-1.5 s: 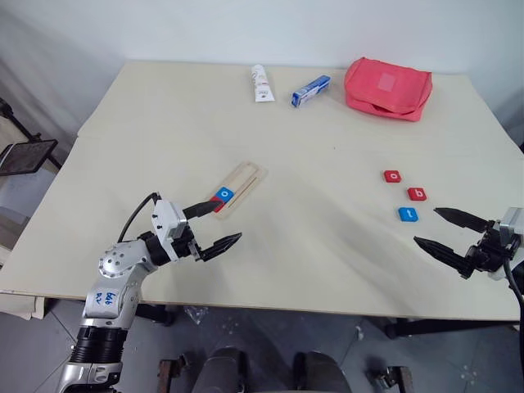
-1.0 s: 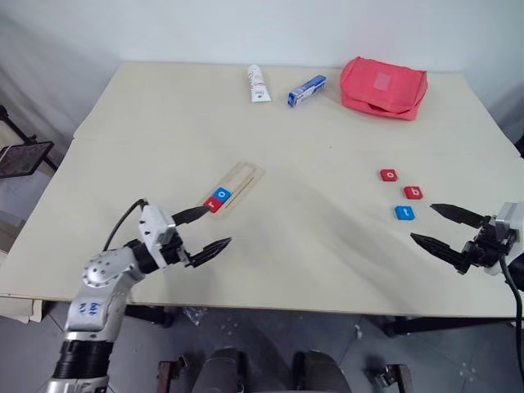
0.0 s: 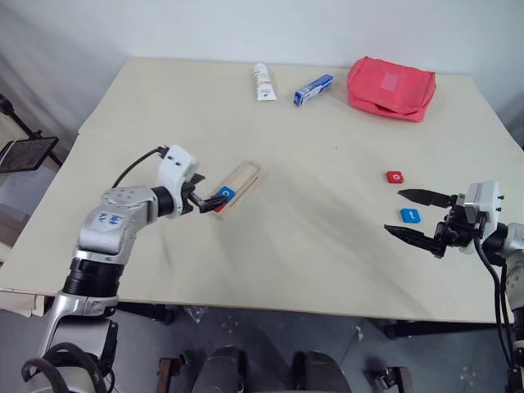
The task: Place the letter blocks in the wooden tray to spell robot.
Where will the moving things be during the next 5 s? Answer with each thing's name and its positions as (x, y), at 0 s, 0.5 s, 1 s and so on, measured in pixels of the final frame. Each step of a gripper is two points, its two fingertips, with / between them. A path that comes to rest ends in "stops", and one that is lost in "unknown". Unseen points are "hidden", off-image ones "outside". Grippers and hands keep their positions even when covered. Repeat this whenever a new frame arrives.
wooden tray: (237, 189) (238, 190) (239, 190) (257, 201) (286, 219) (316, 237) (322, 240) (328, 243) stops
red letter r block: (217, 204) (218, 204) (218, 203) (233, 209) (258, 221) (282, 233) (289, 235) (294, 237) stops
blue letter o block: (226, 194) (226, 194) (227, 194) (243, 202) (271, 217) (299, 233) (305, 235) (311, 238) stops
left gripper: (206, 178)/(228, 196) (210, 184)/(233, 202) (214, 190)/(238, 208) (233, 198)/(250, 217) (262, 210)/(272, 234) (291, 221)/(295, 251) (297, 222)/(300, 254) (303, 221)/(305, 257) (298, 196)/(301, 232) (271, 177)/(275, 220) (248, 216)/(248, 257)
right gripper: (384, 226)/(397, 192) (384, 230)/(397, 197) (383, 233)/(397, 201) (388, 241)/(404, 207) (397, 253)/(413, 219) (406, 265)/(423, 230) (411, 267)/(429, 232) (414, 267)/(434, 232) (417, 266)/(439, 233) (412, 245)/(444, 222) (414, 228)/(455, 221)

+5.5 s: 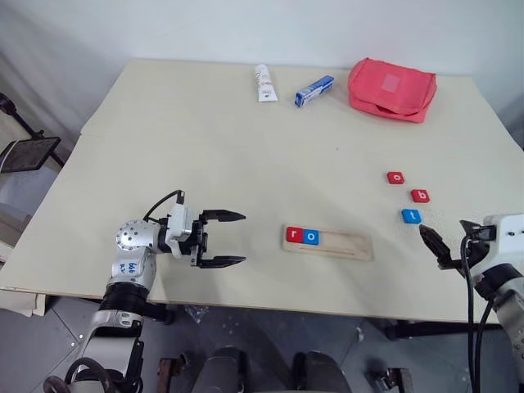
red letter b block: (420, 196) (419, 196) (415, 193) (415, 193) (415, 192) (415, 204) (409, 235) (396, 245) stops
right gripper: (420, 225)/(459, 221) (423, 223)/(463, 221) (424, 196)/(463, 192) (417, 194)/(447, 191) (410, 192)/(431, 191) (406, 204)/(423, 203) (399, 235)/(418, 234) (384, 242)/(407, 242) (384, 247)/(409, 235) (397, 255)/(408, 221) (392, 263)/(394, 238)

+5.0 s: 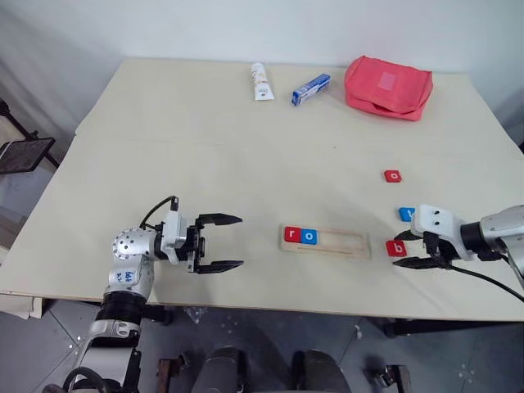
red letter b block: (395, 248) (391, 234) (352, 232) (330, 233) (328, 236) (326, 238) (325, 238) (326, 238) stops
left gripper: (243, 220)/(244, 262) (240, 218)/(242, 259) (239, 215)/(241, 255) (238, 214)/(239, 253) (237, 213)/(239, 253) (238, 212)/(240, 252) (242, 209)/(244, 249) (240, 211)/(242, 251) (239, 214)/(241, 255) (240, 213)/(241, 254) (239, 210)/(240, 250)
right gripper: (392, 263)/(394, 238) (389, 243)/(392, 226) (351, 241)/(353, 224) (328, 242)/(330, 225) (327, 246)/(328, 226) (324, 254)/(326, 221) (328, 248)/(332, 226) (327, 246)/(330, 242) (330, 247)/(332, 243) (364, 249)/(369, 244) (398, 243)/(415, 234)

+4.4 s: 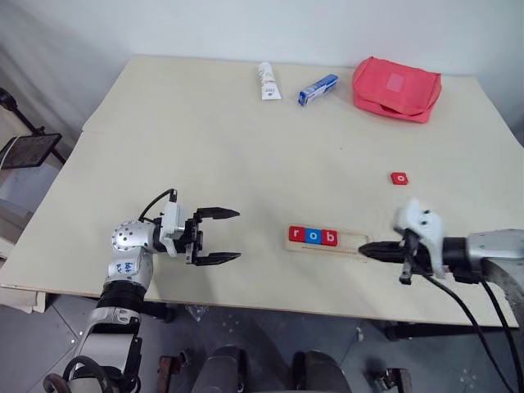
red letter o block: (399, 179) (399, 179) (400, 179) (400, 178) (396, 177) (391, 175) (390, 174) (387, 174) (387, 173) (388, 170) (410, 187)
left gripper: (240, 214)/(241, 255) (239, 211)/(240, 251) (239, 207)/(240, 247) (238, 206)/(239, 245) (236, 208)/(237, 248) (237, 215)/(237, 255) (235, 232)/(234, 275) (234, 232)/(234, 276) (234, 230)/(235, 273) (236, 224)/(236, 267) (241, 218)/(243, 259)
right gripper: (358, 251)/(359, 246) (391, 244)/(406, 236) (425, 238)/(453, 226) (439, 229)/(475, 216) (419, 206)/(453, 196) (393, 179)/(426, 172) (376, 177)/(409, 172) (369, 177)/(402, 174) (372, 173)/(399, 172) (379, 172)/(397, 171) (399, 190)/(420, 190)

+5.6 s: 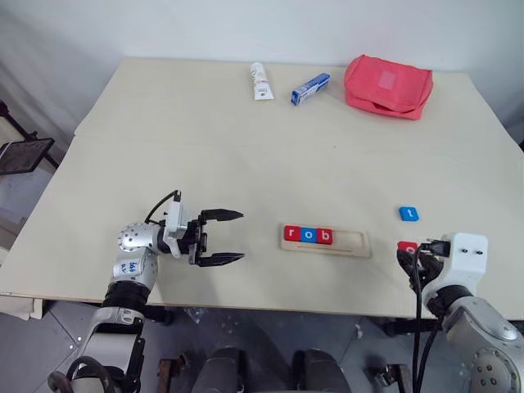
red letter o block: (408, 249) (402, 248) (397, 245) (395, 244) (396, 244) (395, 244) (385, 238) (362, 231) (346, 234) (342, 237) (342, 237)
left gripper: (244, 215)/(245, 255) (244, 216)/(245, 256) (244, 217)/(245, 258) (242, 218)/(242, 259) (236, 224)/(236, 267) (230, 228)/(229, 273) (235, 223)/(235, 267) (241, 217)/(242, 259) (243, 218)/(244, 260) stops
right gripper: (397, 251)/(418, 251) (390, 257)/(417, 255) (383, 262)/(419, 257) (387, 266)/(414, 249) (389, 262)/(401, 236) (391, 258)/(391, 228) (383, 247)/(384, 229) (359, 240)/(362, 222) (343, 245)/(344, 223) (339, 253)/(338, 222) (335, 246)/(335, 225)

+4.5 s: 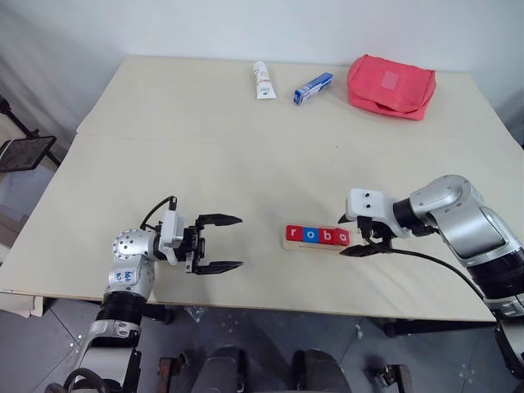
right gripper: (339, 253)/(338, 222) (335, 246)/(335, 225) (331, 240)/(332, 227) (330, 237)/(332, 233) (334, 233)/(335, 229) (354, 241)/(356, 237) (356, 244)/(358, 238) (388, 238)/(395, 229) (413, 239)/(447, 225) (402, 217)/(437, 211) (396, 214)/(431, 210)

